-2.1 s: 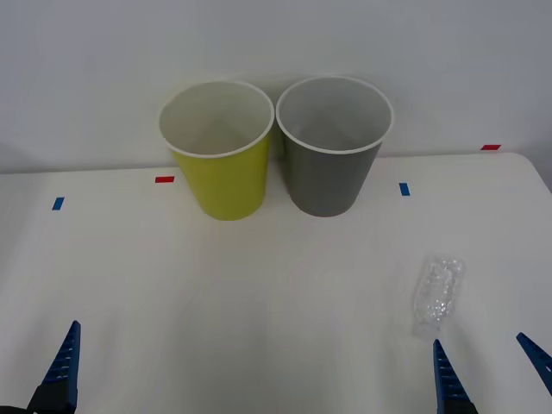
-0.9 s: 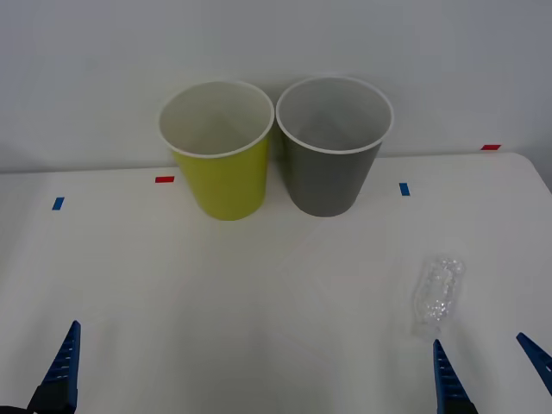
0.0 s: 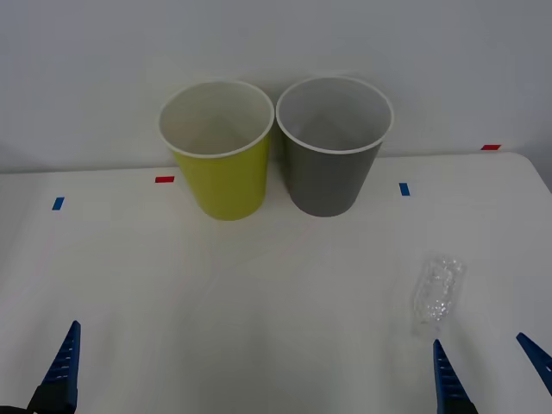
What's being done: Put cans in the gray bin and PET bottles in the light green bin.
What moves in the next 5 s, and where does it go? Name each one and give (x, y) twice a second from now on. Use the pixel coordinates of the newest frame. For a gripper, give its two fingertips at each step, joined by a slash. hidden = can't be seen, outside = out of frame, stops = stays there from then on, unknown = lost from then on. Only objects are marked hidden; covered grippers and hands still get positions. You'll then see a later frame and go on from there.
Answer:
robot's right gripper: (441, 346)/(518, 340) (439, 350)/(515, 344) (430, 351)/(505, 346) (430, 335)/(502, 332) (443, 318)/(511, 330) (460, 300)/(529, 321) (449, 294)/(515, 314) (440, 274)/(499, 292) (440, 268)/(495, 292) (433, 270)/(487, 294) (430, 269)/(484, 292)

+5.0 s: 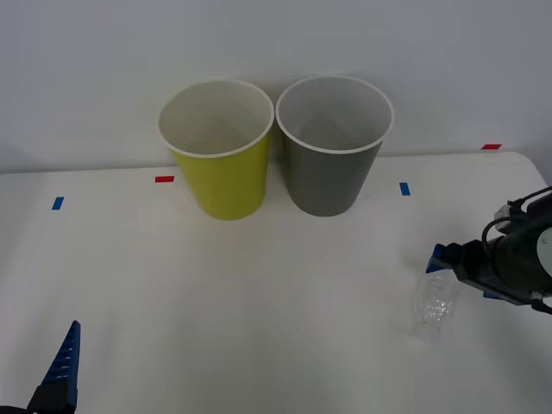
clear plastic PET bottle: (437, 295) (437, 295) (437, 295) (437, 295) (437, 295) (437, 294) (435, 292) (435, 285) (439, 265) (417, 237) (405, 217)
robot's right gripper: (430, 269)/(484, 292) (422, 271)/(475, 293) (419, 276)/(471, 296) (416, 277)/(468, 297) (419, 279)/(462, 295) (439, 285)/(445, 288) (430, 278)/(434, 279) (425, 265)/(429, 266) (426, 244)/(430, 243) (406, 218)/(411, 216) (392, 199)/(396, 198)

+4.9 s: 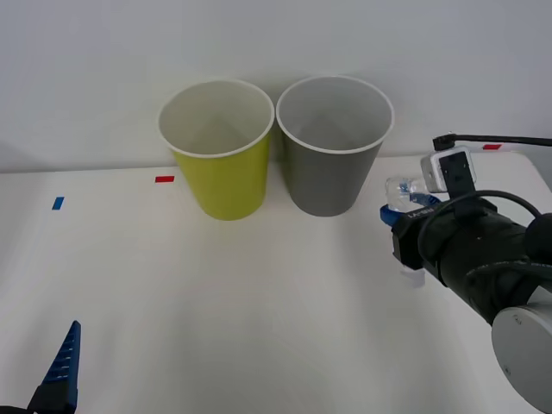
clear plastic PET bottle: (410, 226) (391, 193) (345, 148) (285, 97) (238, 57) (213, 35) (198, 24) (190, 29) (189, 35) (196, 31) (204, 30)
robot's right gripper: (395, 203)/(400, 202) (379, 179)/(383, 178) (335, 121)/(339, 119) (262, 63)/(268, 60) (214, 27)/(219, 25) (185, 6)/(190, 3) outside (159, 1)/outside (163, 9)/(168, 6) (164, 6)/(169, 4) (185, 1)/outside

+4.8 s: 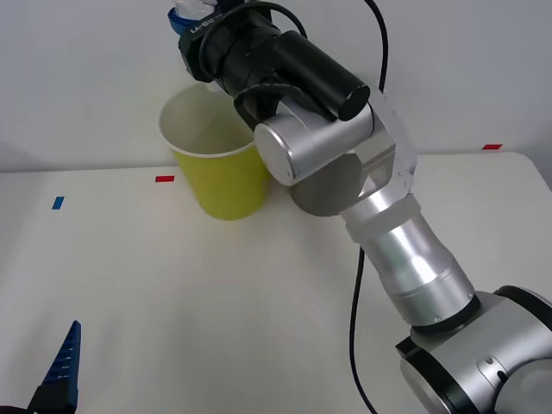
clear plastic PET bottle: (204, 28) (205, 34) (222, 118) (231, 167) stops
robot's right gripper: (176, 1)/outside (185, 3)/outside (148, 19)/outside (143, 20)/outside outside (214, 21)/outside (301, 77)/(370, 52) (341, 131)/(406, 116) (381, 185)/(447, 175) (404, 217)/(474, 206) (416, 287)/(487, 273)

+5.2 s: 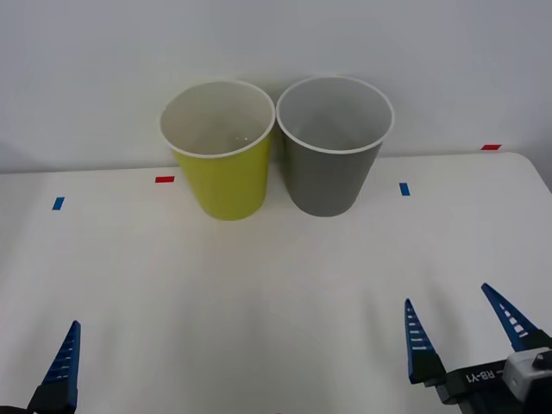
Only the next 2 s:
robot's right gripper: (411, 304)/(481, 289) (405, 339)/(475, 325) stops

